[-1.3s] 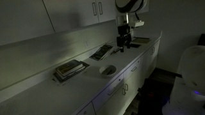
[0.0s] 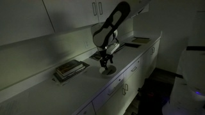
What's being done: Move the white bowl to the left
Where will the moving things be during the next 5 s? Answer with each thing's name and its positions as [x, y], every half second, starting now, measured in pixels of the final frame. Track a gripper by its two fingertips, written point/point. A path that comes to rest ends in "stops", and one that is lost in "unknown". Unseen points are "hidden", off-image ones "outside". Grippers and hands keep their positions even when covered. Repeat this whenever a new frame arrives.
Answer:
white bowl: [108, 71] [108, 71] [108, 71] [111, 70] [110, 69] [104, 68] [98, 69] [93, 72] [91, 74] stops
gripper: [111, 63]/[107, 69] [109, 68]/[106, 75] [110, 71]/[108, 76] [111, 75]/[111, 75] [108, 73]/[108, 73] [101, 70]/[101, 70] [95, 72]/[95, 73] [88, 76]/[88, 76] [88, 77]/[88, 79] [88, 69]/[85, 74] [99, 61]/[95, 67]

